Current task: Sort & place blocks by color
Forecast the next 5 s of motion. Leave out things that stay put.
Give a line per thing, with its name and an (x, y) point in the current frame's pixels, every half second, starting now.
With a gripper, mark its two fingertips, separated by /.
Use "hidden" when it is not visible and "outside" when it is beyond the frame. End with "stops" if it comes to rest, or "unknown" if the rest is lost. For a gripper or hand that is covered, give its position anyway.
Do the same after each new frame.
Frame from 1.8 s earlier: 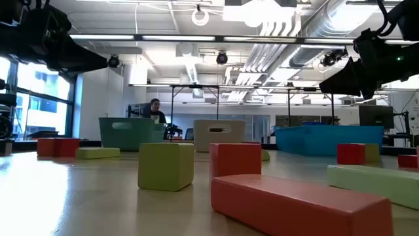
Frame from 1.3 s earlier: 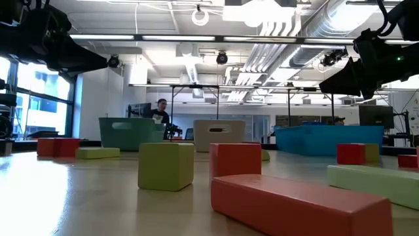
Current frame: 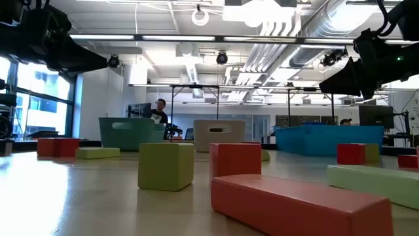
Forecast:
robot's left gripper: (109, 65)/(108, 63) (109, 65)/(108, 63) (111, 47)/(110, 43) (111, 46)/(110, 38) (109, 30)/(109, 18) (115, 32)/(117, 22) (126, 55)/(130, 47) (123, 89)/(130, 83) (117, 114)/(124, 110) (108, 134)/(117, 131) (100, 147)/(111, 146)

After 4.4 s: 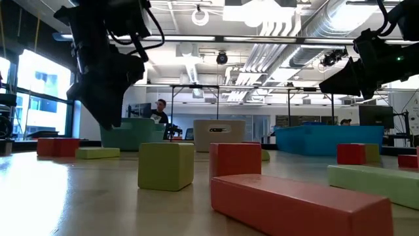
flat green block: (98, 153) (96, 153) (95, 153) (95, 153) (115, 132) (137, 108) (151, 94) hidden hidden hidden hidden
robot's left gripper: (110, 131)/(118, 129) (101, 144)/(113, 143) (99, 158)/(110, 159) (100, 160)/(105, 160) (135, 124)/(142, 120) (159, 91)/(165, 87) (147, 98)/(153, 96) (134, 119)/(140, 118) (132, 128)/(140, 128) (136, 128)/(146, 125) (150, 110)/(161, 104)

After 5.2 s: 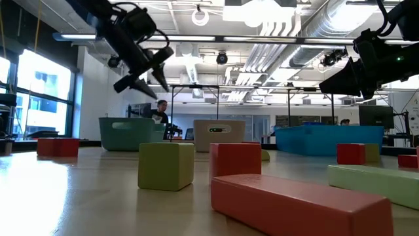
robot's left gripper: (160, 96)/(170, 89) (174, 65)/(183, 58) (166, 66)/(175, 59) (166, 66)/(174, 60) (166, 66)/(174, 60) (169, 64)/(177, 56) (173, 58)/(182, 48) (175, 53)/(184, 41) stops
robot's right gripper: (319, 88)/(321, 91) (315, 62)/(316, 67) (319, 24)/(319, 32) (308, 41)/(310, 46) (294, 47)/(296, 53) (290, 49)/(291, 56) (314, 57)/(305, 66) (356, 94)/(332, 101) (369, 140)/(341, 140) (371, 163)/(345, 160) (363, 159)/(351, 157)

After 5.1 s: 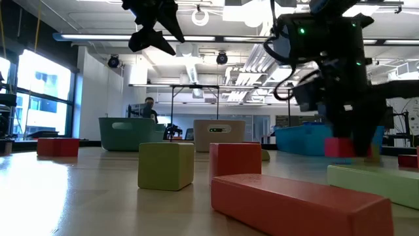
dark red block: (346, 147) (287, 106) (281, 91) hidden hidden hidden hidden hidden hidden hidden hidden
robot's left gripper: (175, 54)/(183, 43) (178, 54)/(185, 46) (177, 57)/(183, 50) (174, 60)/(181, 54) (172, 62)/(179, 56) (170, 63)/(177, 57) (160, 70)/(168, 63) (148, 75)/(156, 70) (126, 80)/(136, 75) (96, 78)/(109, 77) (92, 76)/(108, 76)
robot's right gripper: (357, 154)/(346, 153) (288, 112)/(286, 110) (284, 96)/(284, 93) (303, 110)/(305, 109) (310, 129)/(313, 129) (315, 140)/(318, 140) (313, 139)/(319, 139) (300, 120)/(308, 122) (288, 110)/(296, 112) (287, 110)/(294, 111) (293, 110)/(299, 111)

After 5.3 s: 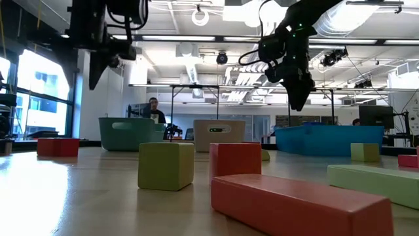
orange-red block: (51, 147) (51, 147) (51, 147) (49, 147) (50, 147) (63, 138) (90, 119) (128, 81) (156, 46) (166, 25) (169, 12)
dark red cube: (66, 147) (66, 147) (66, 147) (67, 147) (68, 147) (70, 148) (74, 148) stops
robot's left gripper: (70, 88)/(89, 91) (48, 110)/(69, 114) (38, 131)/(61, 135) (33, 146)/(57, 148) (36, 154)/(58, 156) (49, 151)/(59, 152) (80, 130)/(88, 128) (132, 86)/(137, 79) (158, 55)/(160, 45) (171, 29)/(171, 18) (174, 24)/(174, 14)
robot's right gripper: (294, 110)/(299, 111) (293, 110)/(298, 111) (293, 110)/(298, 111) (290, 110)/(295, 111) (289, 110)/(295, 111) (283, 105)/(290, 110) (258, 90)/(266, 100) (219, 64)/(224, 78) (194, 24)/(197, 44) (190, 2)/(190, 25) outside/(185, 18)

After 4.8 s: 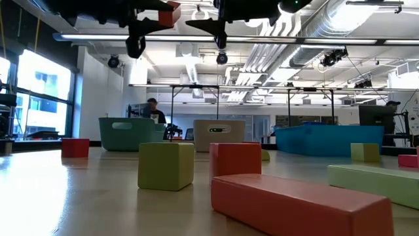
orange-red block: (170, 14) (168, 9) (184, 12) (191, 15) (194, 23) (206, 55) (215, 89) (219, 117) (225, 125) (227, 127) hidden
robot's left gripper: (174, 24)/(174, 13) (176, 16)/(176, 5) (191, 18)/(192, 8) (197, 21)/(197, 10) (196, 26)/(197, 9) (190, 41)/(194, 23) (183, 50)/(188, 34) (178, 54)/(184, 40) (174, 57)/(180, 44) stops
robot's right gripper: outside/(186, 20) outside/(185, 17) outside/(184, 14) (185, 2)/(185, 14) (185, 8)/(186, 19) (197, 41)/(200, 48) (205, 90)/(208, 93) (209, 114)/(212, 116) (217, 122)/(221, 124) (218, 123)/(222, 125) (219, 113)/(224, 114)

